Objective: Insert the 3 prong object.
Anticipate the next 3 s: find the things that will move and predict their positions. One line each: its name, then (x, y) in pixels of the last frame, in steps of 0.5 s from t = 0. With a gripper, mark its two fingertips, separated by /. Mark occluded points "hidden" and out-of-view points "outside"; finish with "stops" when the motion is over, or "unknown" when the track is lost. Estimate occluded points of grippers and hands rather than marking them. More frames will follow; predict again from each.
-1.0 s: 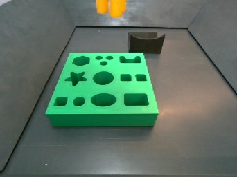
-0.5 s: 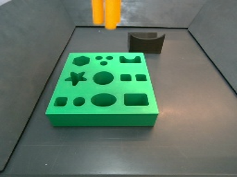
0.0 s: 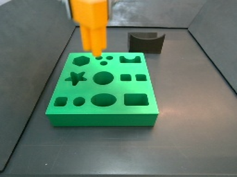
orange three-prong peg: (91, 20) (88, 38) (91, 45) (95, 44) (96, 42) (96, 41) (98, 47)
green shape-hole board: (103, 88) (103, 88) (103, 88) (102, 88) (100, 87) (98, 87) (97, 88)
gripper: (100, 18)/(81, 17) (95, 35)/(79, 34) (97, 44)/(83, 43) (106, 41)/(92, 39) (110, 38)/(96, 36) (102, 38)/(90, 35) (105, 50)/(94, 48)

